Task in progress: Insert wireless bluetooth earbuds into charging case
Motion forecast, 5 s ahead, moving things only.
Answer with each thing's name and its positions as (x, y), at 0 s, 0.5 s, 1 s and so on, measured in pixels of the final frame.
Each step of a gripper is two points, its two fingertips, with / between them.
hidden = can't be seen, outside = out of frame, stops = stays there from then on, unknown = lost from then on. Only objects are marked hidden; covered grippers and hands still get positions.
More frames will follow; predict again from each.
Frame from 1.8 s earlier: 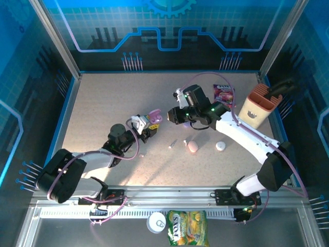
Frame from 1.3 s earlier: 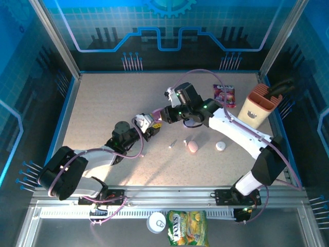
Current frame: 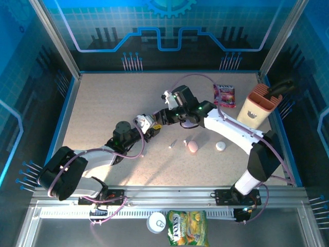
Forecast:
purple charging case: (158, 117) (157, 117) (158, 119) (157, 117) (156, 117) (161, 119) (164, 126) (166, 130) stops
robot's left gripper: (156, 118)/(161, 123) (155, 118)/(160, 123) (156, 119)/(160, 125) (155, 116)/(160, 121) (156, 115)/(160, 120) (150, 110)/(161, 123) (147, 113)/(159, 127) (146, 115)/(159, 128) stops
robot's right gripper: (157, 117)/(162, 116) (161, 110)/(164, 109) (156, 110)/(159, 110) (162, 114)/(170, 114) (157, 112)/(160, 115) (161, 115)/(163, 116) (166, 121)/(169, 122) (164, 126)/(171, 126) (179, 123)/(190, 121) (187, 145)/(197, 141) (189, 145)/(195, 142)

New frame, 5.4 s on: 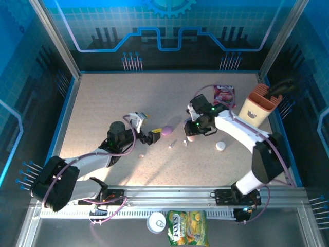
pink charging case: (191, 136) (188, 131) (185, 125) (182, 123) (180, 126) (177, 129) (176, 129) (176, 128) (177, 120) (176, 114) (176, 113)
robot's left gripper: (149, 116)/(161, 128) (167, 118)/(178, 130) (181, 118)/(187, 124) (184, 120)/(187, 123) (176, 120)/(178, 123) (176, 125)/(175, 129) (175, 127)/(174, 131) (174, 120)/(174, 129) (166, 109)/(172, 126) (169, 108)/(176, 123) (175, 109)/(179, 120)
robot's right gripper: (188, 132)/(194, 131) (186, 119)/(191, 121) (185, 118)/(189, 119) (185, 117)/(191, 119) (186, 125)/(192, 120) (182, 131)/(185, 124) (177, 130)/(178, 125) (177, 126)/(178, 124) (181, 115)/(182, 116) (181, 110)/(181, 112) (181, 110)/(181, 112)

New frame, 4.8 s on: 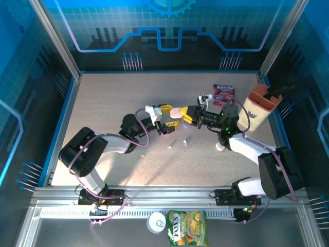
pink charging case: (176, 113) (176, 114) (175, 115) (173, 117) (170, 120) (168, 121) (167, 121) (165, 120) (155, 111) (146, 102) (139, 92)
robot's left gripper: (174, 108)/(179, 120) (176, 110)/(179, 120) (176, 112)/(178, 118) (173, 115)/(176, 121) (169, 118)/(172, 124) (169, 120)/(171, 126) (168, 121)/(170, 126) (168, 123)/(170, 129) (163, 118)/(165, 123) (145, 104)/(149, 108) (139, 94)/(143, 98)
robot's right gripper: (181, 110)/(181, 112) (180, 110)/(180, 112) (180, 111)/(180, 113) (186, 107)/(186, 113) (180, 112)/(188, 104) (173, 123)/(184, 109) (173, 122)/(184, 108) (172, 115)/(184, 103) (179, 109)/(192, 100) (168, 131)/(177, 127) (142, 145)/(149, 141)

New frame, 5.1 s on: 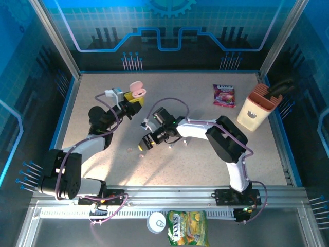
pink charging case: (138, 90) (137, 89) (137, 90) (137, 90) (137, 90) (137, 90) (138, 90) (138, 90) (140, 93) (145, 99) (150, 106)
robot's left gripper: (138, 92)/(142, 96) (138, 92)/(142, 95) (138, 92)/(142, 95) (138, 92)/(142, 96) (138, 92)/(142, 96) (138, 92)/(142, 95) (138, 92)/(142, 96) (138, 92)/(142, 96) (139, 94)/(143, 98) (144, 102)/(148, 106) (149, 108)/(153, 113)
robot's right gripper: (139, 147)/(147, 143) (133, 153)/(139, 148) (136, 157)/(140, 153) (137, 157)/(140, 155) (137, 158)/(141, 155) (138, 159)/(141, 157) (138, 161)/(140, 160) (148, 154)/(150, 153) (171, 130)/(173, 130) (189, 128)/(192, 128) (189, 129)/(191, 129)

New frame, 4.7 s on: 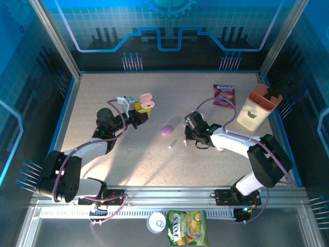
pink charging case: (147, 102) (152, 108) (157, 114) (159, 117) (159, 117) (159, 117) (157, 115) (151, 107) (148, 102) stops
pink earbud: hidden hidden (166, 118) (165, 118) (163, 118) (162, 118) (160, 117) (154, 109) (151, 104) stops
robot's left gripper: (147, 104)/(150, 108) (150, 109)/(154, 114) (156, 116)/(159, 121) (159, 119)/(161, 125) (159, 119)/(161, 125) (159, 118)/(161, 124) (158, 116)/(160, 122) (150, 108)/(153, 114) (147, 101)/(151, 107) stops
robot's right gripper: (190, 130)/(193, 131) (189, 128)/(191, 128) (176, 118)/(178, 117) (165, 114)/(167, 113) (164, 115)/(166, 114) (164, 116)/(166, 115) (165, 116)/(172, 111) (170, 121)/(176, 121) (137, 133)/(143, 132) (122, 142)/(128, 140) (122, 147)/(126, 144)

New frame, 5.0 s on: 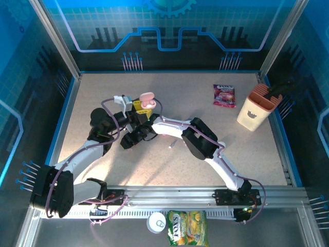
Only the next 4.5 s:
pink charging case: (148, 101) (148, 101) (148, 101) (146, 103) (143, 104) (151, 110) (162, 114) (165, 115) stops
pink earbud: (152, 103) (152, 103) (152, 103) (149, 104) (147, 105) (155, 110) (165, 115) hidden hidden hidden
robot's left gripper: (148, 103)/(151, 108) (148, 103)/(151, 108) (148, 103)/(151, 108) (148, 103)/(151, 108) (142, 103)/(146, 109) (150, 110)/(154, 116) (161, 115)/(166, 120) (164, 114)/(168, 120) stops
robot's right gripper: (122, 147)/(126, 144) (125, 152)/(129, 150) (127, 153)/(130, 151) (130, 154)/(131, 152) (149, 138)/(150, 137) (175, 121)/(177, 120) (172, 112)/(174, 111) (164, 112)/(167, 111) (163, 114)/(166, 113) (167, 113)/(171, 110)

